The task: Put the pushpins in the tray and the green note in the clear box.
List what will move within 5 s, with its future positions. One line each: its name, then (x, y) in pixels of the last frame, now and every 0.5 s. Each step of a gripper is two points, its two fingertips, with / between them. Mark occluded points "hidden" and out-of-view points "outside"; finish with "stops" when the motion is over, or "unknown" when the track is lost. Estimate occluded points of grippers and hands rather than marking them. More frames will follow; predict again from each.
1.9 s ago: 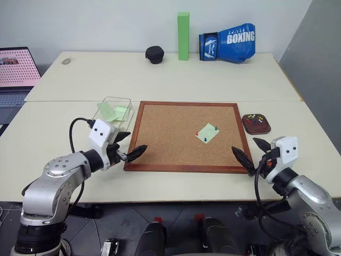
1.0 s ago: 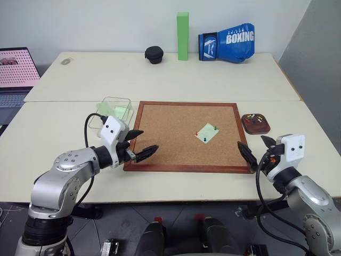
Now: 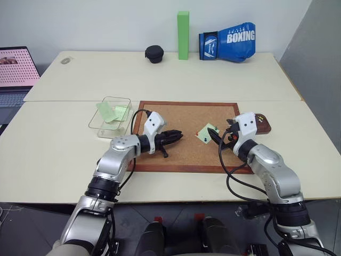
green pushpin: (216, 128) (216, 128) hidden hidden hidden hidden hidden hidden hidden hidden (256, 122)
left gripper: (182, 132)/(183, 135) (185, 140)/(185, 141) stops
right gripper: (207, 127)/(226, 119) (201, 126)/(220, 118) (200, 129)/(217, 123) (211, 127)/(214, 126) (211, 123)/(213, 122) (212, 118)/(214, 116) (245, 115)/(247, 115) (252, 118)/(254, 118) (246, 120)/(258, 116) (217, 127)/(232, 119) (199, 141)/(212, 132)

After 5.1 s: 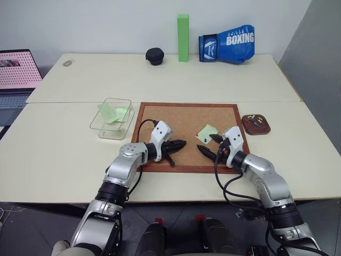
blue pushpin: (205, 140) (205, 140) hidden hidden hidden hidden hidden (257, 123) stops
right gripper: (197, 145)/(209, 135) (193, 141)/(206, 131) (197, 138)/(200, 135) (197, 129)/(199, 127) (210, 118)/(212, 116) (252, 117)/(254, 117) (247, 120)/(261, 116) (218, 126)/(234, 118) (192, 137)/(207, 125) (189, 134)/(201, 125) (190, 131)/(196, 125)

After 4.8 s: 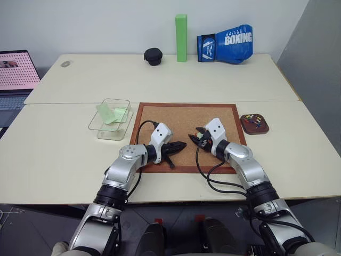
green paper note: (206, 135) (210, 127) (213, 119) hidden (214, 129) (211, 135) (207, 145) (202, 155) (202, 155) (201, 149) (205, 141)
left gripper: (186, 143)/(186, 145) (186, 143)/(187, 145) (187, 143)/(187, 145) (189, 140)/(193, 143) (189, 129)/(199, 142) (192, 128)/(200, 146) (196, 136)/(201, 155) (201, 145)/(201, 163) (204, 152)/(205, 159) (206, 150)/(206, 153) (211, 141)/(210, 144)
right gripper: (188, 134)/(196, 128) (193, 125)/(197, 121) (198, 116)/(199, 114) (205, 106)/(206, 104) (205, 113)/(206, 111) (199, 128)/(201, 126) (196, 139)/(197, 137) (192, 149)/(193, 147) (192, 148)/(193, 146) (195, 140)/(195, 139) (215, 131)/(216, 130)

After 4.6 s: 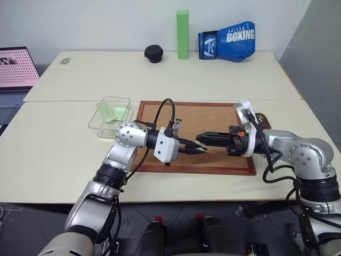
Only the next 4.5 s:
green paper note: (200, 147) (207, 139) (213, 131) (216, 129) (216, 129) (217, 126) (204, 114) hidden hidden hidden
left gripper: (207, 149)/(206, 151) (212, 139)/(211, 142) (216, 130)/(217, 132) (220, 127)/(220, 129) (219, 127)/(220, 129) (220, 125)/(221, 126) (206, 112)/(207, 114) (110, 103)/(112, 103) (106, 107)/(114, 107) (101, 108)/(118, 108)
right gripper: (196, 139)/(196, 137) (220, 130)/(221, 128) (244, 120)/(245, 119) (253, 119)/(254, 118) (249, 115)/(258, 114) (242, 118)/(259, 113) (240, 116)/(259, 102) (200, 113)/(216, 98) (196, 109)/(213, 95) (196, 107)/(212, 94)

